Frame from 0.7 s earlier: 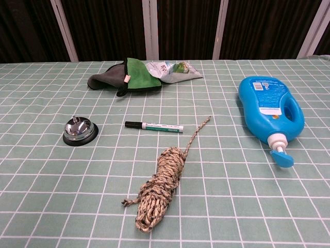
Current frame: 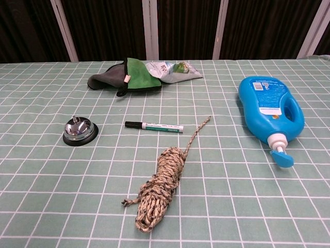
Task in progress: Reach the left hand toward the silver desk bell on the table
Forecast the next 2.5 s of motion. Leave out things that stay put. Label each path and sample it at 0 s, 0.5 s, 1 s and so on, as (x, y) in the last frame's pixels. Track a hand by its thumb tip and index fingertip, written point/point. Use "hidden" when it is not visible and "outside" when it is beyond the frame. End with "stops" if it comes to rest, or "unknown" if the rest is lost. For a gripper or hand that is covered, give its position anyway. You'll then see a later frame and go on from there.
robot hand with orange fingertips: outside outside (18, 115)/(51, 88) (62, 130)/(90, 106) (60, 140)/(88, 114) (62, 122)/(87, 96)

